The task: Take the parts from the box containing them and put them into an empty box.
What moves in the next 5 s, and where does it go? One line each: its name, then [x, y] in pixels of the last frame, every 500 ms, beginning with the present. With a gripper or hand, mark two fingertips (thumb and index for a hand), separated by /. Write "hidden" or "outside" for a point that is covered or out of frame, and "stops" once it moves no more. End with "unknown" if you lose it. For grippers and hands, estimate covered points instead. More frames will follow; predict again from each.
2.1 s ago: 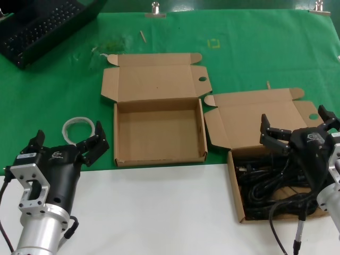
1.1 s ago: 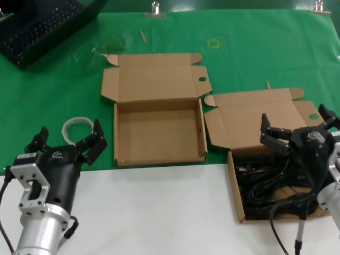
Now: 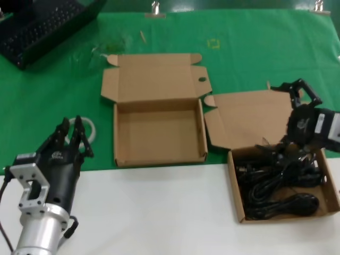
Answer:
bundled black power cord: [275, 181] [275, 181] [275, 181] [275, 180] [273, 177] [272, 174] [268, 166] [256, 145] [224, 126] [188, 119] [166, 125]
robot's right gripper: [258, 146]/[273, 91] [291, 165]/[274, 116] [319, 194]/[291, 151] [321, 187]/[295, 145] [310, 179]/[291, 145] [299, 166]/[288, 144] [294, 150]/[289, 139] [283, 137]/[279, 125] [253, 114]/[251, 102] [212, 112]/[211, 100] [189, 118]/[187, 107]

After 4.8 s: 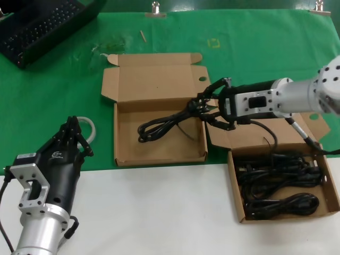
bundled black power cord: [171, 122] [159, 129] [160, 131] [160, 126] [160, 126] [160, 131] [164, 134] [164, 139] stops
robot's left gripper: [69, 118]/[74, 117] [69, 118]/[74, 117] [69, 118]/[74, 117] [69, 118]/[74, 117] [69, 118]/[74, 117] [69, 118]/[74, 117] [69, 118]/[74, 117] [69, 118]/[74, 117] [69, 118]/[74, 117] [65, 119]/[78, 117] [57, 122]/[85, 118]
robot's right gripper: [197, 115]/[195, 103] [183, 122]/[181, 111] [184, 126]/[182, 115] [183, 119]/[182, 108] [182, 122]/[181, 111] [183, 127]/[182, 113] [185, 121]/[184, 91] [185, 121]/[200, 79] [189, 124]/[214, 79] [194, 123]/[224, 80] [205, 120]/[243, 83]

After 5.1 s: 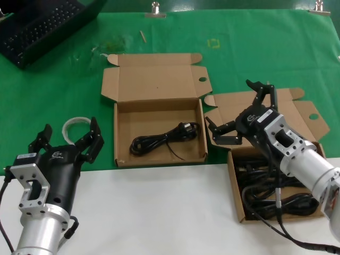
white smartphone: hidden hidden hidden hidden hidden hidden hidden hidden [1, 73] [3, 82] [4, 83]
robot's left gripper: [54, 123]/[88, 118] [45, 128]/[95, 121] [42, 130]/[97, 122] stops
robot's right gripper: [208, 119]/[247, 84] [224, 117]/[269, 89] [243, 115]/[294, 97] [266, 115]/[321, 106] [268, 115]/[324, 107] stops

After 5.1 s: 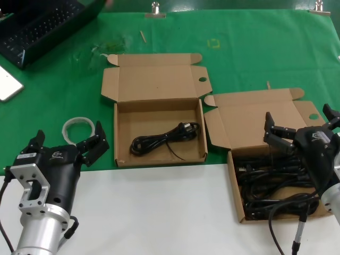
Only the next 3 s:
hand on the left: outside [17, 2]/[27, 12] [16, 1]/[29, 11] [19, 2]/[35, 14] [18, 1]/[33, 12] [17, 1]/[31, 10] [17, 1]/[29, 13]
hand on the right: [105, 3]/[109, 6] [101, 21]/[108, 23] stops

